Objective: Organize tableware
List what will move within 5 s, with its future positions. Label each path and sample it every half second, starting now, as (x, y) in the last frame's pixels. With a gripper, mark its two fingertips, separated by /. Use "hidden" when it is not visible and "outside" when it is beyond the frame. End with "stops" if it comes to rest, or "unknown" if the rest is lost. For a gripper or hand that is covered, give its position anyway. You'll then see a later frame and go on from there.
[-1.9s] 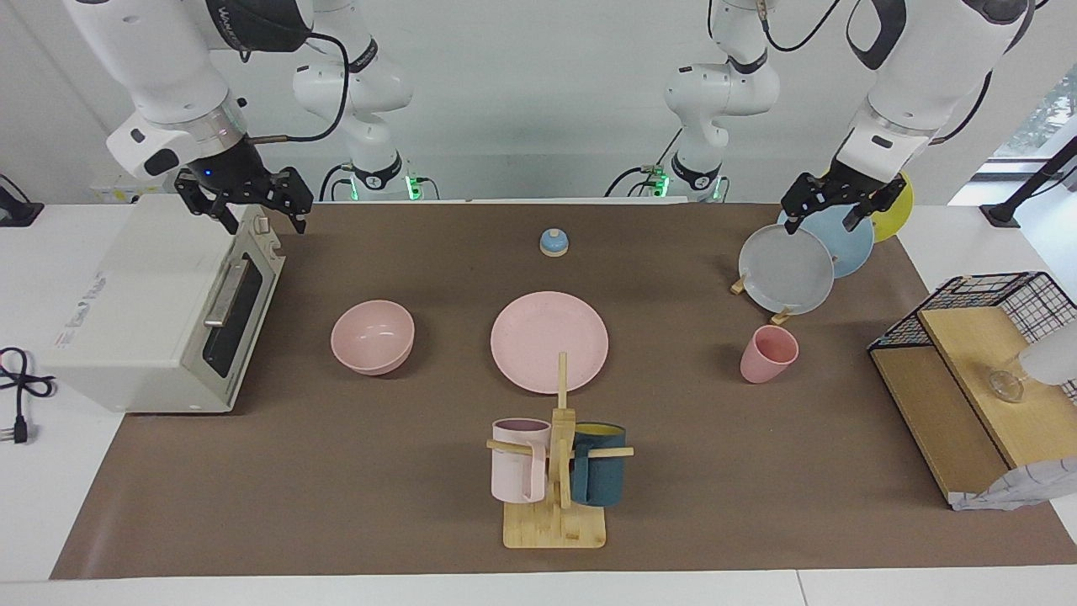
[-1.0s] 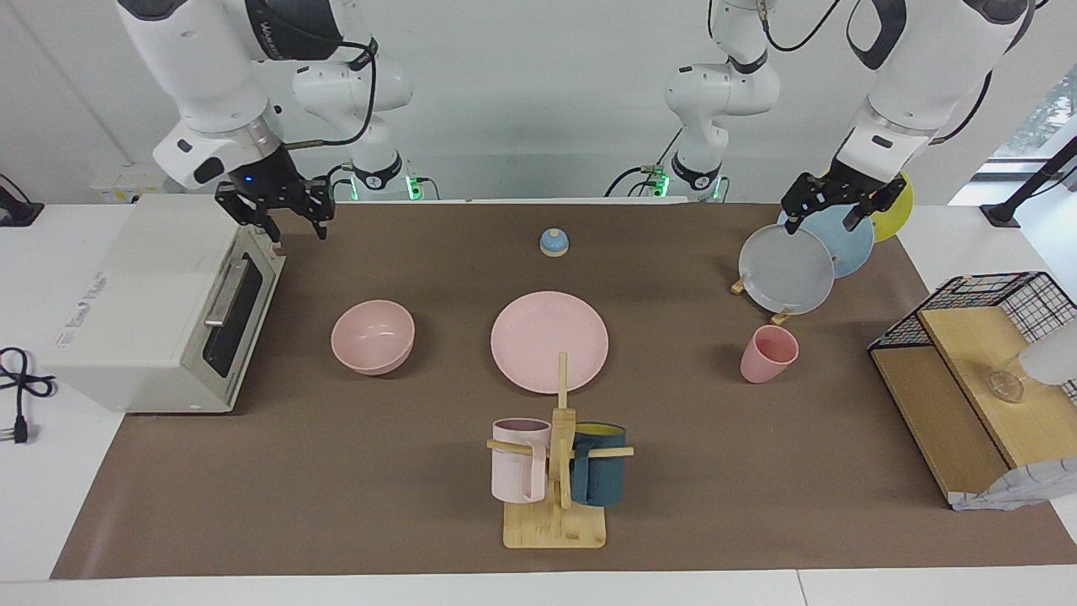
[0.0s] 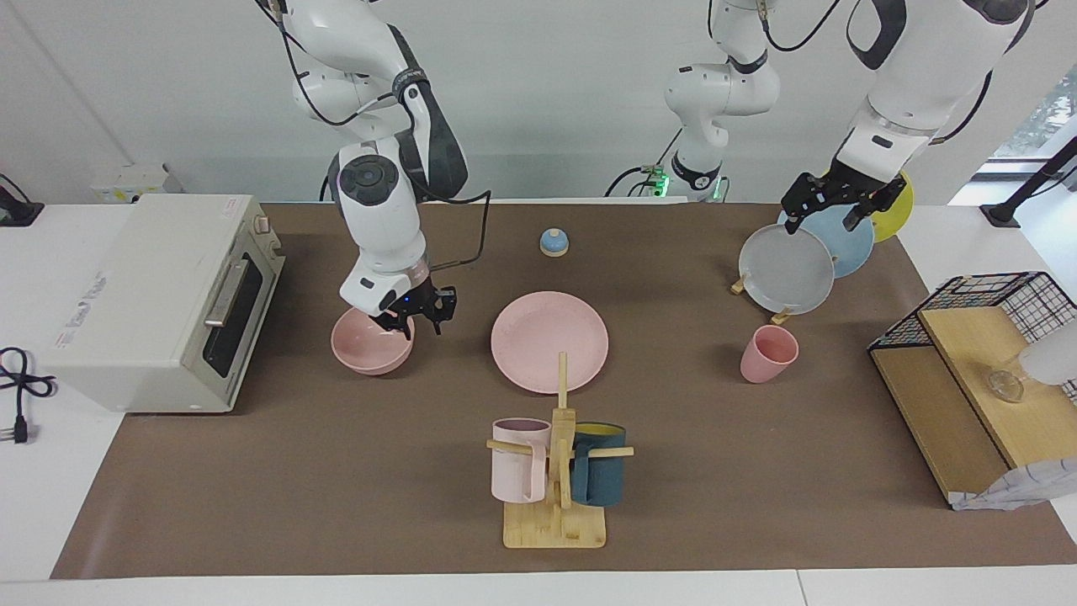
pink bowl: (372, 337) (372, 337) (372, 337) (372, 337) (375, 335) (430, 330) (488, 324) (535, 323) (549, 324) stops
robot's left gripper: (793, 230)/(848, 227) (791, 230)/(845, 227) (791, 230)/(845, 227) (792, 230)/(846, 227) (792, 230)/(847, 227) (794, 232)/(849, 230) (773, 311)/(824, 309) (748, 358)/(794, 355) (740, 356)/(784, 353) (746, 360)/(767, 358) (756, 358)/(758, 358)
robot's right gripper: (409, 336)/(435, 331) (406, 330)/(433, 325) (405, 327)/(427, 323) (405, 331)/(418, 328) (413, 327)/(416, 326) (483, 293)/(486, 292) (589, 303)/(591, 302) (572, 328)/(574, 328) (584, 323)/(586, 323) (584, 327)/(587, 327) (573, 322)/(595, 321)

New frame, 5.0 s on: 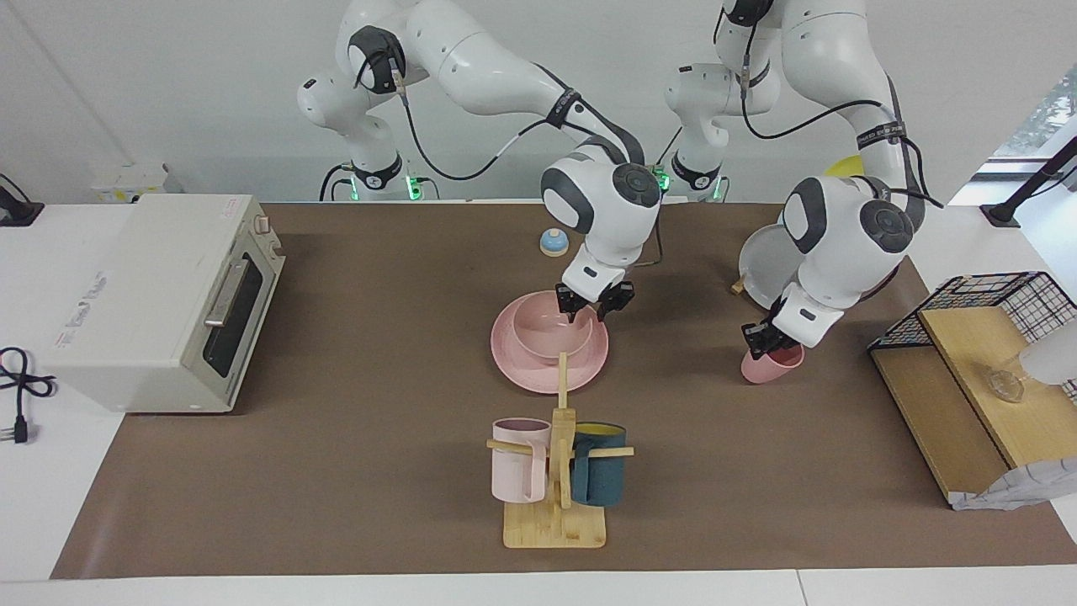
pink cup: (772, 357) (790, 330) (695, 290) (592, 275) (557, 301) (553, 318) stops
robot's left gripper: (756, 358)/(758, 358) (773, 327)/(776, 327) (683, 283)/(686, 283) (564, 272)/(566, 271) (528, 303)/(531, 302) (533, 321)/(535, 320) (532, 330)/(535, 330) (523, 333)/(547, 327) (525, 316)/(572, 306) (699, 269)/(753, 262) (813, 261)/(868, 259)
robot's right gripper: (572, 321)/(595, 320) (512, 292)/(553, 294) (354, 254)/(408, 257) (256, 237)/(316, 242) (200, 232)/(259, 236) (196, 231)/(255, 235) (194, 230)/(253, 234) (197, 229)/(257, 232) stops

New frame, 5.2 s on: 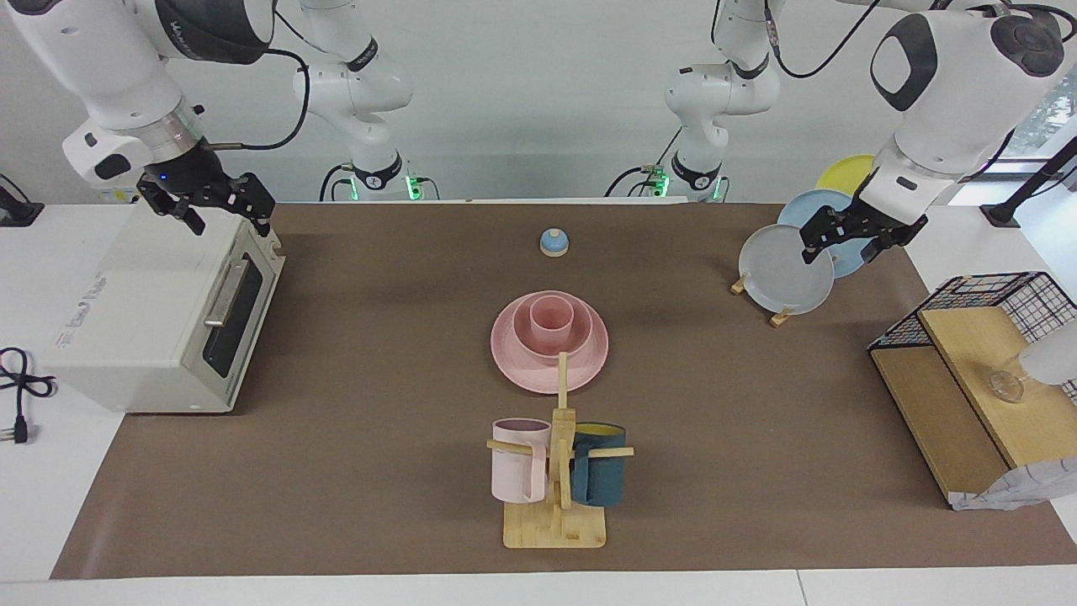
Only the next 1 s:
robot's left gripper: (810, 258)/(865, 257) (784, 215)/(840, 214) (793, 208)/(848, 207)

